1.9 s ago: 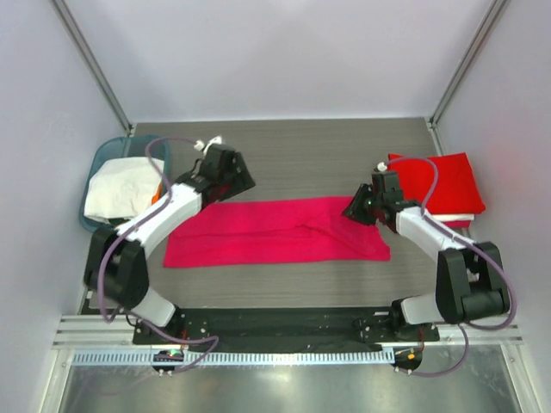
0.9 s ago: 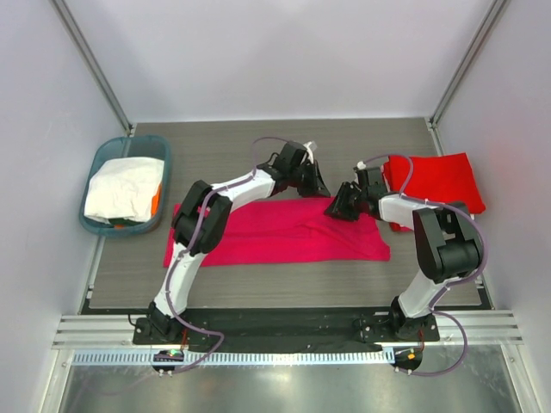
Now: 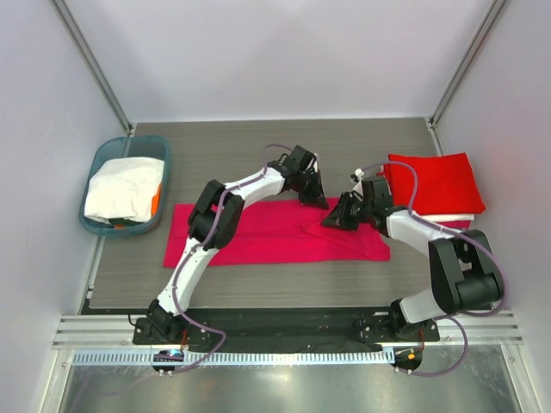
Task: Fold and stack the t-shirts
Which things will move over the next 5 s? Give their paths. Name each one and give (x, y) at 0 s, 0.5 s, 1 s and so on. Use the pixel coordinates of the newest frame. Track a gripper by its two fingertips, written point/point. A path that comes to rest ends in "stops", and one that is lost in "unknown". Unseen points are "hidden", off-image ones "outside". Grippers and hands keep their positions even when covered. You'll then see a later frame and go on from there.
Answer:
left gripper: (324, 208)/(328, 207) (324, 208)/(328, 207) (324, 208)/(328, 207) (324, 208)/(328, 207) (324, 208)/(328, 207) (318, 205)/(323, 204) (284, 184)/(291, 182) (228, 214)/(234, 213) (202, 228)/(207, 227) (212, 241)/(218, 240) (236, 262)/(242, 260)
right gripper: (331, 227)/(320, 223) (331, 244)/(320, 238) (338, 229)/(330, 225) (339, 237)/(332, 233) (341, 260)/(334, 256) (352, 252)/(346, 247) (348, 248)/(343, 244) (345, 244)/(340, 241) (343, 243)/(338, 240) (336, 213)/(330, 210) (327, 185)/(321, 181)

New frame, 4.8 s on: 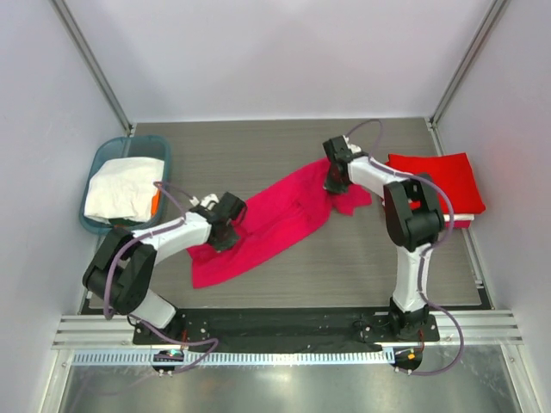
pink t-shirt: (276, 222) (281, 228) (285, 232) (285, 232) (285, 232) (287, 227) (291, 217) stops
left gripper: (220, 251)/(226, 250) (256, 274)/(262, 272) (273, 282)/(280, 278) (245, 253)/(253, 246) (239, 258)/(246, 251) (237, 261)/(244, 254) (237, 262)/(244, 256) (239, 271)/(248, 265) (241, 281)/(253, 277) (242, 291)/(255, 288) (246, 297)/(256, 294)
right gripper: (331, 192)/(325, 188) (321, 176)/(315, 173) (315, 165)/(309, 162) (322, 176)/(314, 173) (328, 218)/(321, 216) (318, 213)/(311, 210) (316, 200)/(309, 197) (328, 235)/(319, 231) (336, 275)/(324, 271) (329, 302)/(317, 299) (327, 306)/(317, 304)

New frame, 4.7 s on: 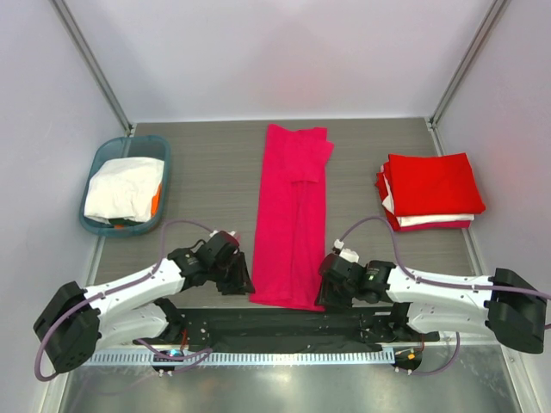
pink t-shirt: (292, 218) (292, 218) (292, 218) (293, 212) (295, 200) (297, 188) (297, 185) (297, 182) stops
left gripper: (243, 294)/(255, 291) (248, 299)/(257, 297) (247, 298)/(256, 296) (250, 287)/(257, 285) (256, 264)/(261, 261) (258, 223)/(263, 220) (259, 199)/(263, 196) (262, 186)/(266, 183) (259, 186)/(271, 177) (256, 190)/(273, 176) (258, 224)/(273, 214)
right gripper: (327, 306)/(316, 304) (327, 306)/(319, 304) (326, 306)/(320, 304) (327, 293)/(323, 290) (332, 263)/(329, 259) (337, 219)/(333, 215) (334, 195)/(331, 192) (334, 187)/(331, 184) (334, 181)/(326, 178) (339, 183)/(325, 180) (338, 224)/(325, 219)

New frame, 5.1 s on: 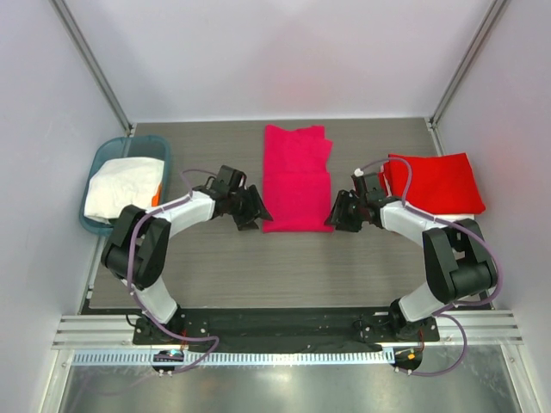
pink t-shirt: (297, 180) (297, 180) (297, 180) (298, 181) (297, 191) (294, 198) (294, 199) (292, 205) (289, 208) stops
left gripper: (258, 229)/(273, 219) (260, 229)/(272, 222) (262, 231)/(269, 228) (264, 230)/(268, 228) (260, 243)/(264, 241) (257, 250)/(260, 248) (256, 252)/(259, 250) (254, 259)/(257, 257) (252, 263)/(255, 261) (250, 267)/(253, 265) (248, 268)/(252, 265)
right gripper: (337, 230)/(325, 224) (334, 227)/(326, 224) (331, 230)/(326, 227) (332, 232)/(328, 229) (335, 244)/(330, 241) (333, 249)/(323, 246) (305, 244)/(294, 243) (305, 256)/(297, 255) (317, 262)/(308, 260) (330, 268)/(319, 265) (324, 269)/(314, 266)

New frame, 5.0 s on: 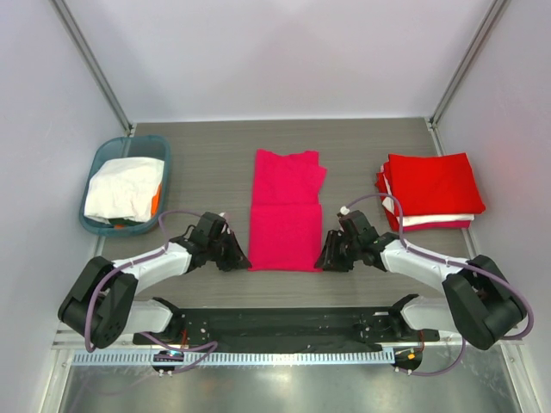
pink t-shirt: (287, 212) (287, 212) (287, 212) (287, 212) (287, 205) (288, 202) (285, 198) (285, 192) stops
left gripper: (248, 268)/(252, 265) (246, 269)/(255, 265) (250, 268)/(253, 267) (251, 261)/(254, 258) (253, 236)/(257, 233) (253, 206)/(257, 204) (250, 186)/(254, 183) (251, 166)/(255, 163) (242, 158)/(258, 144) (240, 165)/(256, 153) (243, 176)/(256, 167)
right gripper: (324, 269)/(314, 266) (321, 270)/(317, 268) (321, 270)/(318, 268) (325, 261)/(322, 258) (332, 225)/(328, 222) (330, 193)/(327, 191) (325, 177)/(322, 174) (322, 164)/(319, 162) (328, 168)/(318, 163) (319, 172)/(308, 165) (315, 172)/(306, 166)

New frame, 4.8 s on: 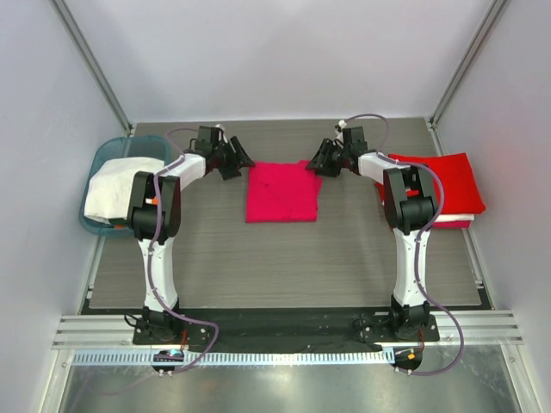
pink t-shirt: (282, 191) (282, 191) (282, 190) (281, 190) (283, 193) (333, 163) (401, 173) (448, 187) (448, 183) (445, 180) (437, 180)
left gripper: (241, 176)/(255, 166) (247, 176)/(257, 170) (250, 172)/(257, 168) (251, 168)/(256, 166) (253, 165)/(257, 163) (293, 155)/(298, 151) (363, 169)/(369, 163) (418, 183)/(424, 176) (417, 169)/(423, 164) (413, 161)/(418, 157) (401, 166)/(404, 151)
right gripper: (315, 174)/(306, 168) (313, 168)/(307, 163) (312, 167)/(307, 163) (312, 166)/(307, 163) (317, 167)/(313, 164) (373, 139)/(369, 133) (444, 143)/(441, 137) (494, 155)/(490, 149) (497, 150)/(493, 145) (493, 144)/(489, 139) (472, 139)/(462, 128)

